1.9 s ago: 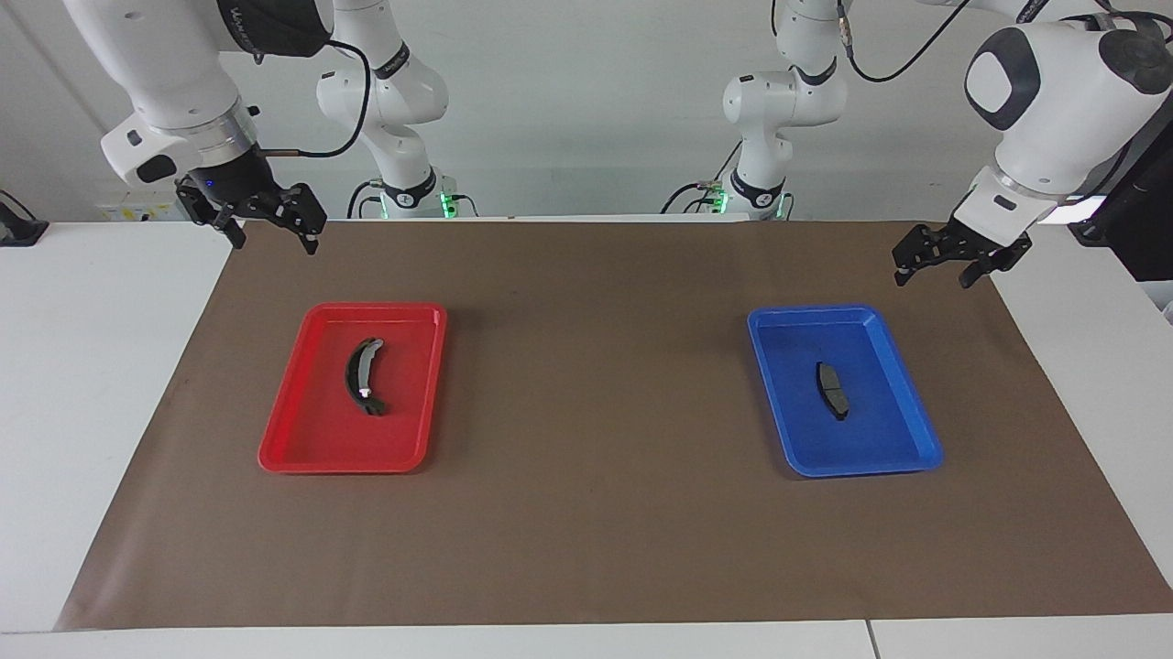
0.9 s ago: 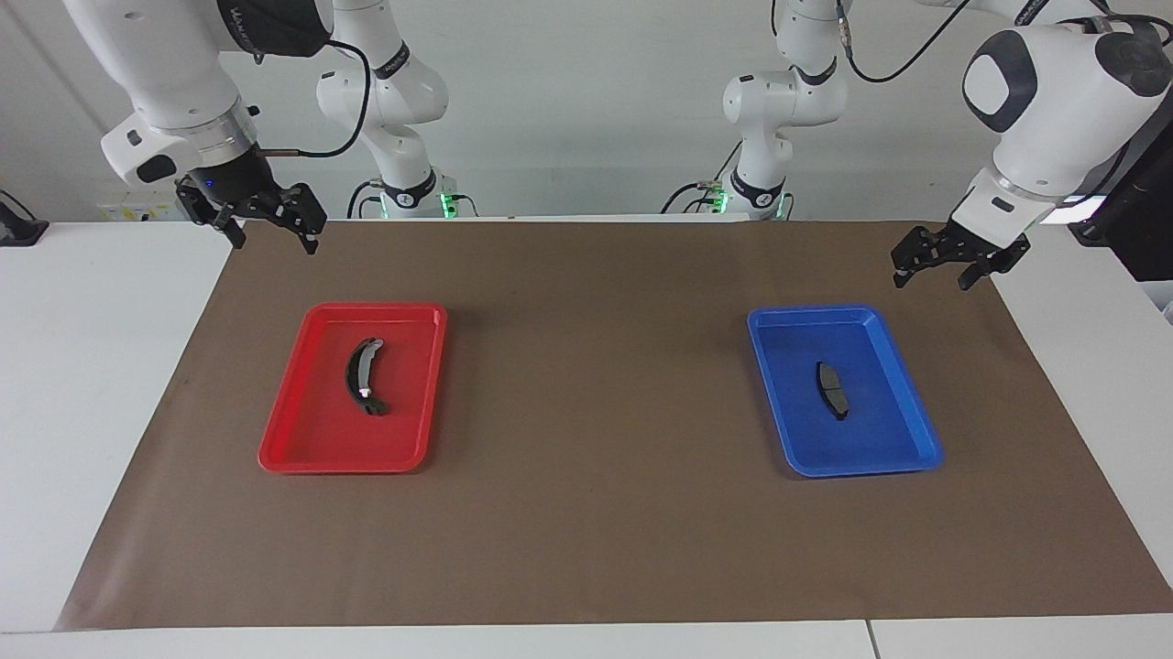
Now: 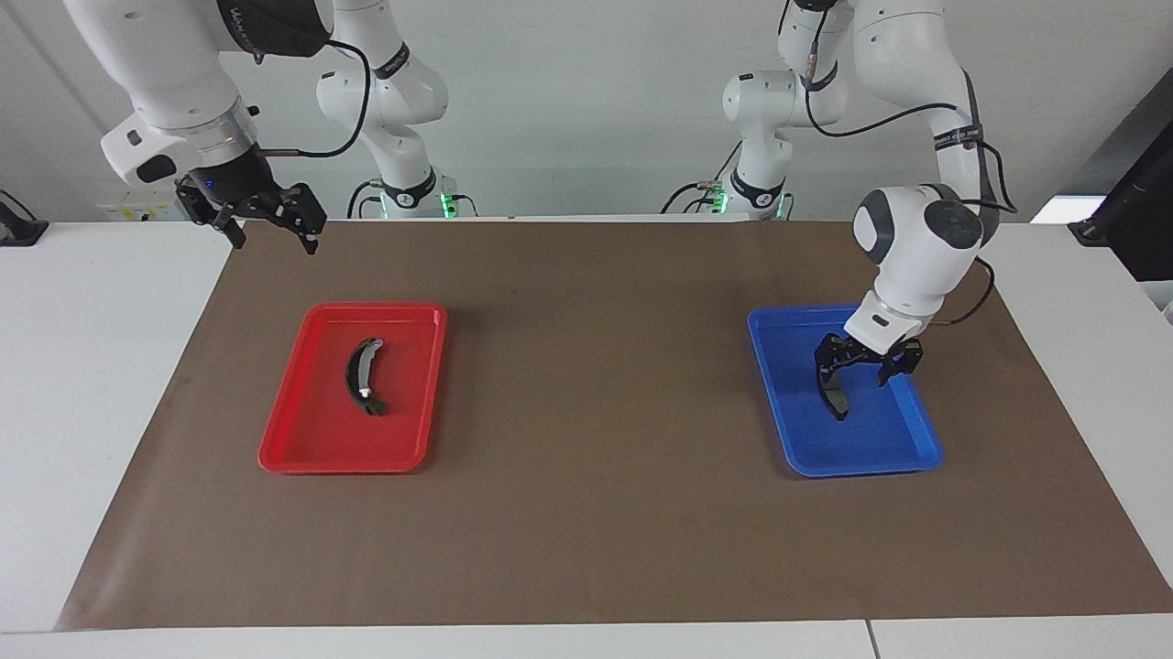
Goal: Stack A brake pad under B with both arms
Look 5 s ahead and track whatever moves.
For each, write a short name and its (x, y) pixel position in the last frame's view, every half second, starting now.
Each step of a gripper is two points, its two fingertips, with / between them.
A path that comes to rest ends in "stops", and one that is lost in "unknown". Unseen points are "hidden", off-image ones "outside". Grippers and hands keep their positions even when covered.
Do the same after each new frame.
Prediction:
flat dark brake pad: (832, 388) (832, 388) (834, 389) (813, 388) (710, 382) (651, 393) stops
curved brake shoe: (365, 375) (365, 375) (365, 375) (365, 375) (365, 375) (365, 375) (365, 375) (365, 375) (392, 367) (477, 358) (574, 364)
robot's left gripper: (828, 383)/(879, 386) (816, 387)/(853, 387) (823, 391)/(843, 391) (814, 382)/(836, 383) (688, 377)/(709, 378) (638, 387)/(658, 388) (630, 385)/(671, 387) (737, 357)/(792, 363) (842, 318)/(900, 323) (868, 278)/(927, 282) (892, 266)/(952, 271)
robot's right gripper: (242, 243)/(308, 248) (242, 243)/(308, 248) (242, 243)/(308, 248) (251, 263)/(316, 268) (309, 341)/(364, 339) (321, 375)/(372, 369) (328, 378)/(376, 373) (347, 381)/(371, 378) (356, 373)/(379, 371) (465, 351)/(488, 352) (564, 364)/(587, 365)

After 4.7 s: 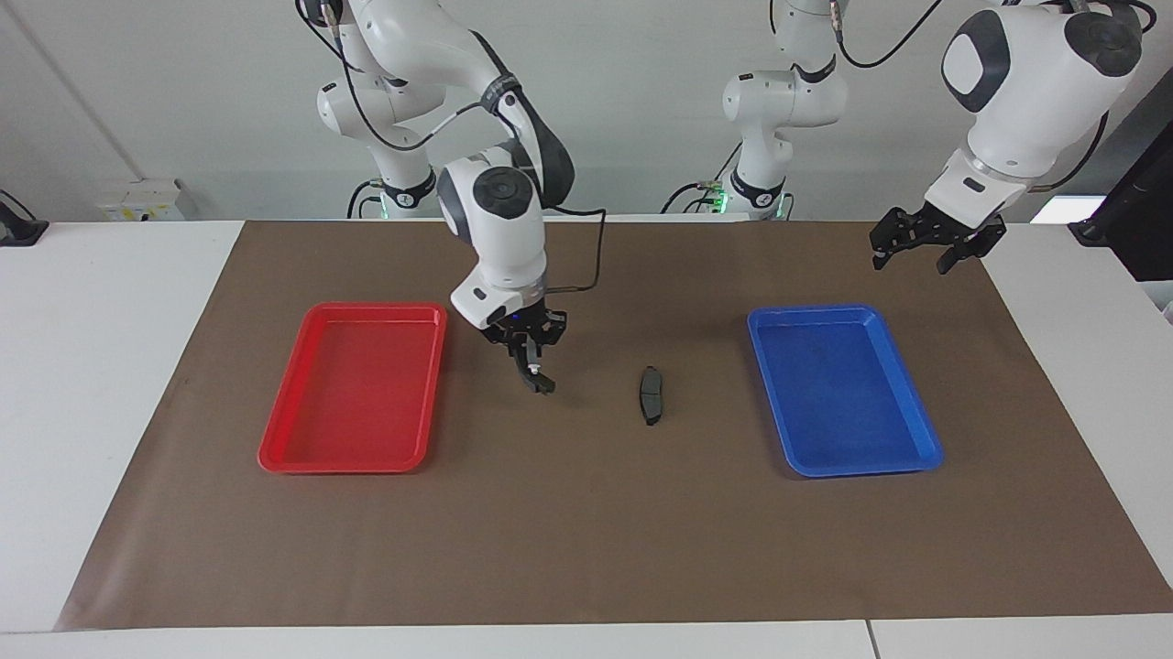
curved brake shoe: (531, 355) (606, 370) (636, 378) (643, 384) stops
robot's left gripper: (880, 269)/(940, 272) (899, 267)/(959, 272) (898, 267)/(959, 273) (899, 267)/(960, 273) (899, 267)/(960, 273) (890, 255)/(948, 261) (889, 255)/(948, 261) (890, 255)/(948, 261) (902, 272)/(964, 278) stops
robot's right gripper: (515, 353)/(538, 354) (589, 369)/(612, 371) (617, 380)/(639, 381) (623, 389)/(645, 390) (629, 389)/(652, 389) (615, 390)/(662, 391) (543, 383)/(598, 391) (372, 348)/(433, 359) (267, 285)/(332, 295) (221, 236)/(285, 246) (240, 238)/(306, 245)

